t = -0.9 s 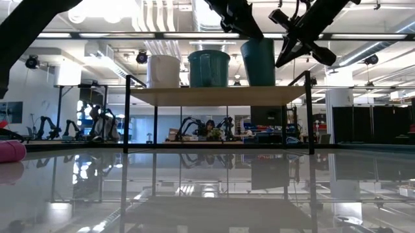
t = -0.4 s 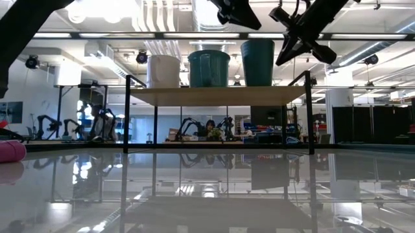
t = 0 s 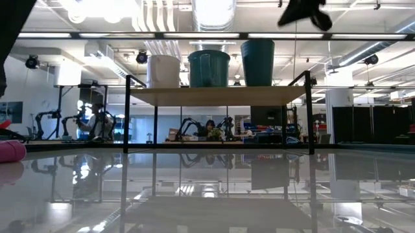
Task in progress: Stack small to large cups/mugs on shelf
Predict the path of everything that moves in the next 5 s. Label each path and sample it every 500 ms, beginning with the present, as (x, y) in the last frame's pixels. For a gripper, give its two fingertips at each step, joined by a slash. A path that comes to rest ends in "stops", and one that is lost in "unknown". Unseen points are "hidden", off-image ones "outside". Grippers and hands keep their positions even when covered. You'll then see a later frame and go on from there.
robot's left gripper: outside outside outside outside outside (92, 28)/(89, 24) (104, 73)/(103, 70) (109, 76)/(109, 73) stops
robot's right gripper: (277, 29)/(277, 29) outside outside outside outside outside (352, 15)/(352, 15) (344, 42)/(344, 42) (343, 47)/(343, 47) stops

